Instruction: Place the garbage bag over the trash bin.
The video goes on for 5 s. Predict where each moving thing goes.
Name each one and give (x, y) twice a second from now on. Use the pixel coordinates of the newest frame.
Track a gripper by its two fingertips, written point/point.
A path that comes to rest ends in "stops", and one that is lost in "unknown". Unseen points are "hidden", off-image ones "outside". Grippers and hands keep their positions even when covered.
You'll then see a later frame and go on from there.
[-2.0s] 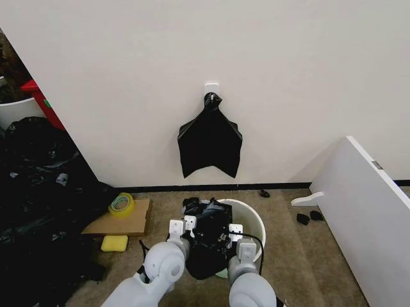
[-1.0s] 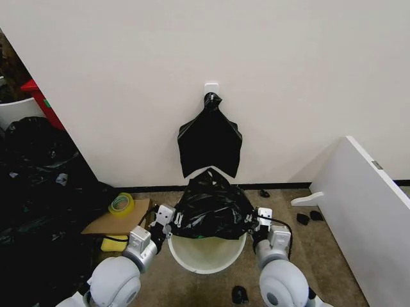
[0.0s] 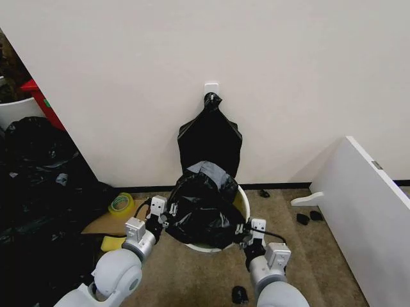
black garbage bag: (205, 207) (210, 198) (208, 194) (195, 199) (199, 192) (201, 190) (202, 196) (204, 207) (205, 217) (206, 224) (207, 224)
white trash bin: (209, 214) (200, 214) (194, 204) (190, 201) (194, 195) (197, 192) (198, 197) (200, 202) (201, 208) (202, 211) (203, 211)
robot's left gripper: (176, 194)/(176, 194) (173, 189)/(173, 189) (167, 177)/(167, 177) (162, 171)/(163, 171) (165, 173)/(165, 173) (169, 179)/(170, 179) (161, 174)/(161, 174) (170, 181)/(170, 182) (179, 191)/(179, 191) stops
robot's right gripper: (238, 214)/(238, 214) (254, 201)/(254, 201) (261, 204)/(261, 204) (237, 228)/(237, 228) (240, 238)/(226, 243) (247, 217)/(222, 225) (276, 223)/(249, 225) (270, 187)/(246, 191) (250, 197)/(238, 213) (242, 203)/(233, 212) (245, 200)/(238, 207)

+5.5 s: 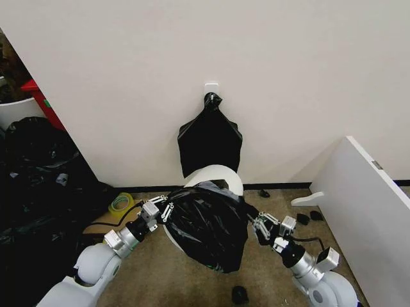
black garbage bag: (208, 224) (211, 224) (199, 196) (204, 194) (203, 193) (207, 191) (204, 193) (206, 193) (206, 193) (207, 193) (206, 196)
white trash bin: (204, 210) (207, 210) (196, 197) (199, 196) (198, 194) (201, 193) (199, 196) (201, 195) (201, 195) stops
robot's left gripper: (181, 190)/(182, 190) (183, 189)/(183, 189) (170, 179)/(170, 179) (168, 185)/(169, 185) (167, 183)/(167, 183) (170, 184)/(170, 184) stops
robot's right gripper: (242, 204)/(240, 206) (250, 197)/(250, 197) (260, 183)/(252, 185) (232, 218)/(208, 239) (237, 219)/(224, 234) (238, 215)/(226, 227) (230, 221)/(226, 224) (226, 226)/(226, 226) (228, 226)/(221, 237) (227, 226)/(224, 230) (222, 228)/(222, 228)

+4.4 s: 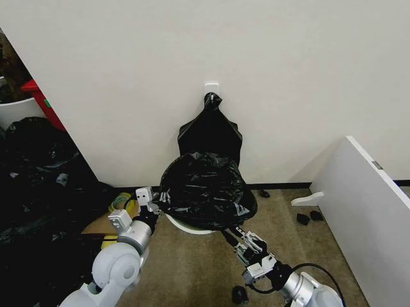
black garbage bag: (207, 192) (206, 195) (205, 198) (209, 194) (205, 189) (202, 185) (202, 183) (202, 182) (210, 181) (202, 181) (201, 185)
white trash bin: (201, 194) (202, 193) (203, 191) (207, 189) (202, 185) (199, 181) (199, 180) (199, 179) (208, 181) (201, 181) (200, 185)
robot's left gripper: (170, 185)/(170, 185) (171, 186)/(171, 186) (172, 184)/(172, 184) (175, 182)/(176, 182) (167, 177)/(167, 177) (166, 176)/(167, 176) (167, 176)/(167, 176) (167, 175)/(168, 175) (173, 175)/(173, 175) (168, 175)/(168, 175) (162, 178)/(162, 178)
robot's right gripper: (227, 225)/(223, 231) (224, 227)/(224, 227) (208, 250)/(208, 250) (231, 229)/(231, 229) (219, 243)/(210, 260) (221, 239)/(202, 257) (216, 225)/(206, 230) (217, 227)/(217, 227) (229, 222)/(229, 222) (258, 208)/(251, 211) (268, 194)/(246, 196)

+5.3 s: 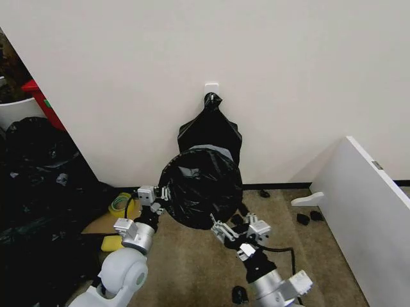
black garbage bag: (201, 187) (209, 194) (216, 200) (215, 200) (211, 201) (214, 201) stops
white trash bin: (201, 188) (208, 193) (215, 198) (214, 199) (211, 201) (214, 200) stops
robot's left gripper: (164, 176)/(164, 176) (181, 180)/(181, 180) (184, 181)/(185, 181) (185, 184)/(185, 184) (183, 186)/(183, 187) (180, 185)/(180, 185) (185, 187)/(186, 187) stops
robot's right gripper: (245, 194)/(221, 199) (223, 200)/(215, 201) (221, 201)/(221, 201) (224, 187)/(223, 187) (228, 175)/(228, 175) (208, 188)/(208, 188) (216, 182)/(216, 182) (215, 177)/(215, 177) (210, 203)/(210, 203) (214, 198)/(214, 198) (213, 185)/(213, 185)

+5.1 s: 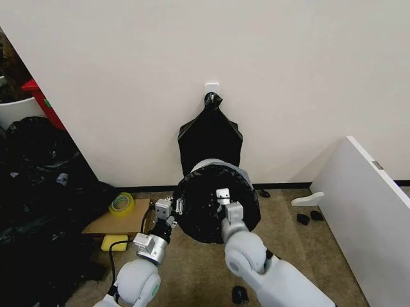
black garbage bag: (216, 203) (216, 203) (216, 203) (217, 205) (219, 206) (222, 208) (224, 210) (214, 200) (198, 189) stops
white trash bin: (215, 201) (214, 201) (214, 201) (216, 203) (218, 205) (220, 207) (223, 209) (213, 199) (198, 188) stops
robot's left gripper: (182, 186)/(183, 186) (183, 186)/(183, 186) (182, 186)/(182, 186) (184, 188)/(184, 188) (185, 190)/(185, 190) (189, 193)/(189, 193) (190, 193)/(190, 193) (179, 188)/(179, 188) (167, 186)/(167, 186) stops
robot's right gripper: (212, 191)/(212, 191) (223, 208)/(223, 208) (210, 201)/(210, 201) (224, 202)/(224, 202) (211, 198)/(211, 198) (223, 202)/(223, 202) (221, 199)/(221, 199) (189, 198)/(181, 205) (231, 180)/(205, 192) (241, 186)/(228, 191) (238, 187)/(238, 187)

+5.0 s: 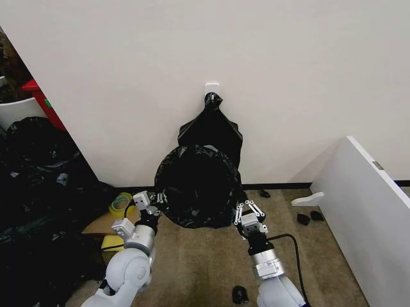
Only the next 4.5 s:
black garbage bag: (198, 187) (201, 187) (202, 188) (203, 189) (204, 190) (209, 202) (214, 214) (214, 213) (205, 190) (195, 185)
white trash bin: (197, 187) (199, 187) (201, 187) (202, 187) (203, 187) (209, 197) (215, 207) (215, 207) (205, 189) (195, 185)
robot's left gripper: (164, 185)/(165, 185) (167, 185)/(167, 185) (167, 184)/(167, 183) (167, 180)/(167, 180) (168, 176)/(168, 176) (180, 189)/(180, 189) (184, 193)/(185, 193) (184, 194)/(184, 194) (170, 180)/(170, 180) (165, 190)/(165, 190)
robot's right gripper: (238, 187)/(238, 187) (241, 179)/(241, 179) (252, 178)/(252, 178) (247, 186)/(244, 187) (274, 175)/(258, 183) (260, 178)/(239, 197) (264, 178)/(244, 197) (278, 164)/(254, 177) (282, 169)/(255, 176) (265, 185)/(239, 197)

